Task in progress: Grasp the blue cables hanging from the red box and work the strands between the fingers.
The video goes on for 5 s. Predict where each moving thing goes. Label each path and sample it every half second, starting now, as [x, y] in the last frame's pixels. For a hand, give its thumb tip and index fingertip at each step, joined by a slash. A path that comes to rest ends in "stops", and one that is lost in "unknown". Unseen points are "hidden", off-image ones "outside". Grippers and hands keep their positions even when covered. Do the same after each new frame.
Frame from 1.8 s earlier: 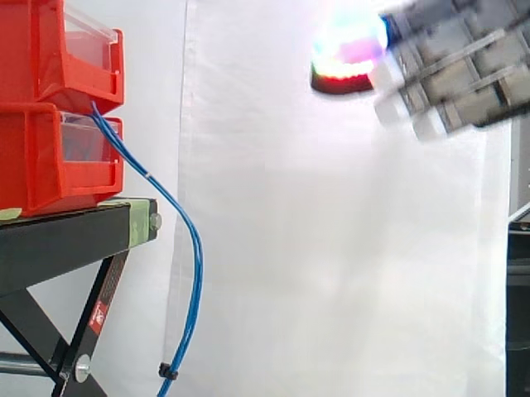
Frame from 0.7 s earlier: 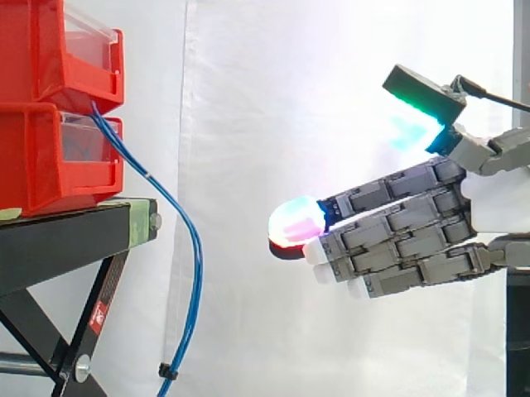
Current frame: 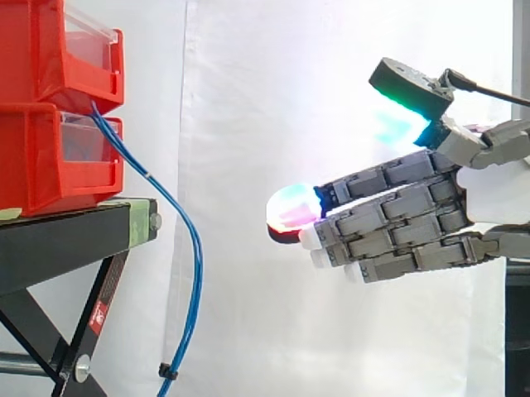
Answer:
blue cable bundle: [197, 252] [197, 252] [197, 252] [197, 252] [197, 252] [194, 252] [189, 252] [186, 252] [184, 252] [187, 253] [211, 254]
five-fingered robot hand: [363, 105]/[267, 213] [294, 180]/[222, 275] [218, 211]/[159, 299] [152, 235]/[105, 319] [133, 233]/[90, 317] [125, 231]/[85, 315] [119, 213]/[80, 304] [115, 209]/[74, 303] [111, 209]/[69, 306] [108, 210]/[65, 309] [107, 212]/[65, 311]

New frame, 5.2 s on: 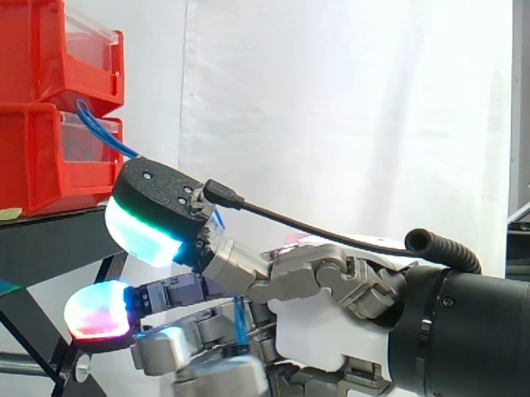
blue cable bundle: [229, 255] [243, 258] [248, 258] [261, 239] [274, 221] [283, 218] [290, 225] [297, 232] stops
five-fingered robot hand: [106, 213]/[65, 312] [106, 213]/[65, 312] [107, 214]/[56, 326] [132, 167]/[79, 286] [157, 120]/[102, 245] [172, 112]/[118, 237] [179, 130]/[131, 251] [186, 148]/[143, 265] stops

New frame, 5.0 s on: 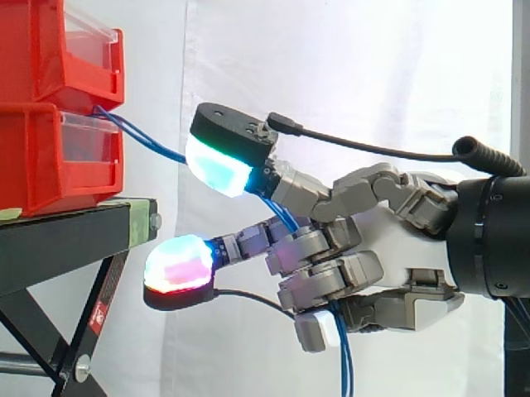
blue cable bundle: [298, 233] [298, 233] [305, 216] [314, 194] [322, 172] [342, 131] [336, 117] [340, 117] stops
five-fingered robot hand: [187, 151]/[146, 268] [187, 151]/[146, 268] [190, 126]/[150, 243] [192, 94]/[154, 212] [195, 62]/[159, 181] [221, 25]/[185, 131] [212, 20]/[188, 108] [206, 60]/[196, 101] [208, 62]/[195, 100] [210, 64]/[195, 100] [211, 66]/[194, 99]

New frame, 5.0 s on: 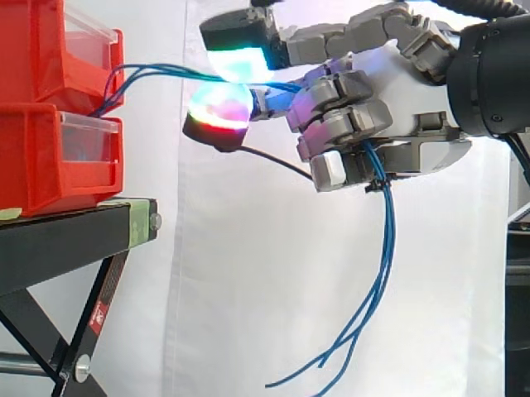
blue cable bundle: [341, 117] [343, 118] [335, 116] [345, 118] [347, 118] [348, 118] [343, 107] [337, 94] [326, 76] [312, 80] [300, 68]
five-fingered robot hand: [211, 66]/[194, 99] [207, 74]/[190, 106] [208, 63]/[203, 93] [203, 78]/[191, 112] [208, 81]/[203, 112] [213, 85]/[215, 113] [209, 73]/[215, 102] [204, 58]/[212, 87] [188, 29]/[200, 62] [172, 22]/[174, 59] [153, 14]/[155, 46]

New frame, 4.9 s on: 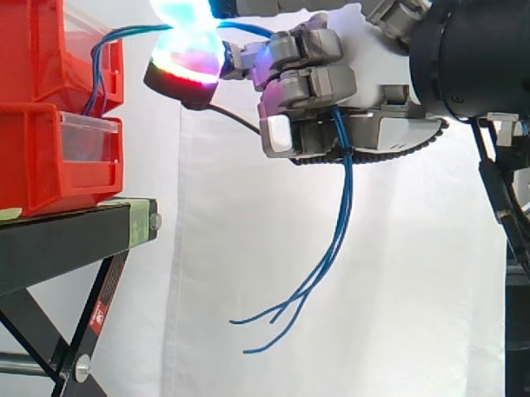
blue cable bundle: [301, 64] [293, 85] [290, 105] [310, 121] [309, 110] [299, 91] [295, 81] [317, 93] [312, 100] [312, 109] [312, 108]
five-fingered robot hand: [154, 11]/[158, 43] [150, 26]/[143, 60] [151, 43]/[137, 79] [170, 70]/[161, 103] [172, 64]/[170, 98] [163, 45]/[162, 79] [147, 25]/[159, 63] [162, 68]/[137, 80] [152, 26]/[146, 88] [146, 38]/[153, 96] [142, 50]/[154, 94]

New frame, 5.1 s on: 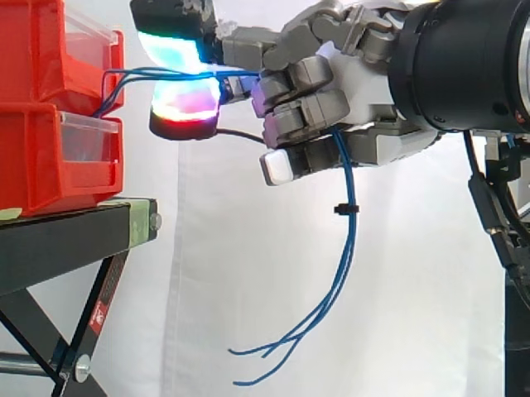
five-fingered robot hand: [142, 48]/[154, 92] [131, 63]/[156, 93] [129, 67]/[156, 92] [130, 63]/[158, 91] [132, 64]/[160, 91] [137, 64]/[158, 93] [143, 71]/[158, 100] [152, 73]/[160, 102] [161, 36]/[166, 94] [150, 47]/[161, 94] [139, 58]/[157, 93]

